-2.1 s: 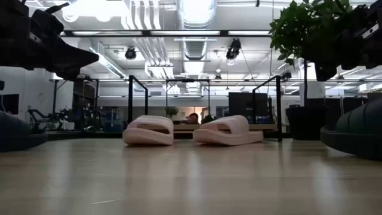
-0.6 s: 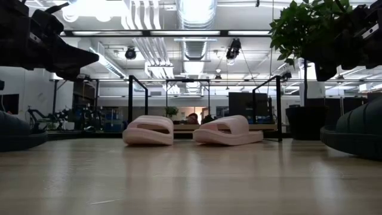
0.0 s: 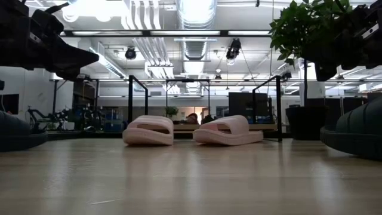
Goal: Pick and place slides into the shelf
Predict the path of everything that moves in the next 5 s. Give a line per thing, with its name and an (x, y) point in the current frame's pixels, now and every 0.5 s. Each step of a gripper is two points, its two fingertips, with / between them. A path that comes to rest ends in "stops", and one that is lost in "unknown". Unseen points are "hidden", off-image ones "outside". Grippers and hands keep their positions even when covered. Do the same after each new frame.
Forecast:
robot's left gripper: (95, 61)/(95, 61) (95, 61)/(95, 61) (95, 61)/(95, 61) (95, 61)/(95, 61) (95, 60)/(95, 60) (95, 28)/(94, 26) (102, 26)/(97, 19) (101, 31)/(97, 24) (100, 40)/(96, 35) stops
robot's right gripper: (300, 56)/(300, 56) (300, 56)/(300, 56) (300, 56)/(300, 56) (300, 56)/(300, 56) (299, 54)/(299, 54) (300, 27)/(298, 29) (277, 13)/(272, 21) (239, 32)/(239, 37) (227, 52)/(229, 53) (218, 94)/(221, 90) (216, 123)/(220, 113)

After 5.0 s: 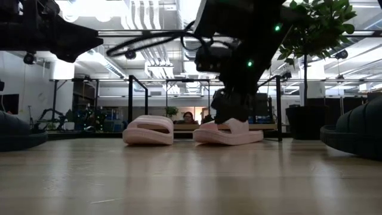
pink slide sandal: (228, 131) (228, 131) (229, 131) (229, 130) (221, 119) (218, 96) (210, 75) (192, 59) (175, 63) (165, 86) (161, 97)
robot's right gripper: (216, 123)/(220, 113) (218, 128)/(222, 118) (220, 126)/(222, 121) (219, 123)/(219, 123) (214, 103)/(214, 103) (212, 70)/(212, 70) (210, 45)/(210, 45) (195, 26)/(195, 26) (170, 42)/(170, 42) (166, 64)/(166, 64) (162, 77)/(162, 77)

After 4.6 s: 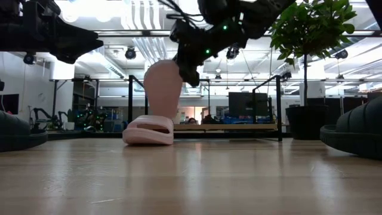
pink slide sandal: (163, 91) (160, 98) (157, 104) (155, 109) (155, 111) (155, 113) stops
robot's right gripper: (165, 69)/(165, 69) (162, 79)/(162, 79) (154, 91)/(154, 91) (157, 95)/(157, 94) (159, 100)/(159, 96) (158, 99)/(159, 91) (158, 97)/(160, 91) (153, 90)/(156, 85) (156, 94)/(157, 89) (156, 99)/(157, 92) (157, 122)/(158, 113)

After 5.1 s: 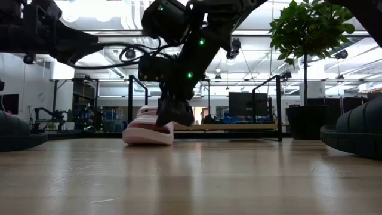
pink slide sandal: (149, 131) (149, 131) (150, 130) (153, 127) (160, 115) (172, 100) (184, 85) (192, 75) (185, 84) (189, 94) (191, 100)
robot's right gripper: (158, 124)/(158, 114) (159, 131)/(159, 121) (160, 125)/(160, 124) (161, 116)/(161, 116) (167, 95)/(167, 95) (178, 25)/(178, 25) (192, 16)/(192, 16) (189, 56)/(189, 56) (190, 70)/(190, 70) (196, 78)/(196, 78) (197, 83)/(197, 82)

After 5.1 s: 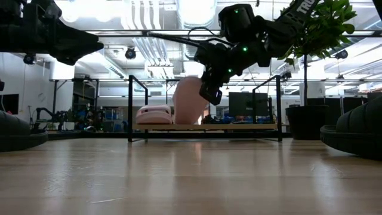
pink slide sandal: (191, 100) (192, 102) (190, 106) (189, 111) (190, 114) stops
robot's right gripper: (197, 85)/(197, 85) (197, 89)/(198, 87) (198, 99)/(201, 92) (194, 95)/(197, 90) (185, 93)/(186, 87) (182, 106)/(182, 97) (186, 106)/(186, 102) (189, 100)/(188, 100) (185, 98)/(185, 98) (185, 105)/(185, 105) (184, 107)/(184, 103)

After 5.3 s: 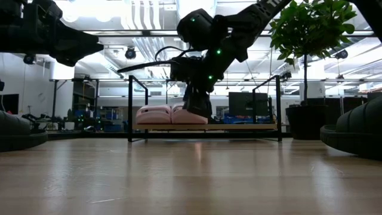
black slide sandal: (18, 133) (18, 133) (18, 133) (18, 133) (18, 133) (18, 133) (18, 132) (17, 131) (16, 130) (20, 112) (53, 37)
robot's left gripper: (100, 48)/(96, 43) (100, 46)/(96, 40) (101, 38)/(91, 32) (87, 47)/(77, 36) (40, 78)/(24, 71) (1, 82)/outside outside outside outside outside (74, 34)/(74, 34)
robot's right gripper: (184, 108)/(184, 100) (185, 67)/(188, 60) (199, 43)/(203, 39) (215, 60)/(218, 55) (217, 61)/(220, 57) (217, 61)/(220, 57) (217, 60)/(220, 57) (217, 61)/(220, 57) (217, 61)/(220, 57) (218, 59)/(220, 56) (216, 37)/(216, 36)

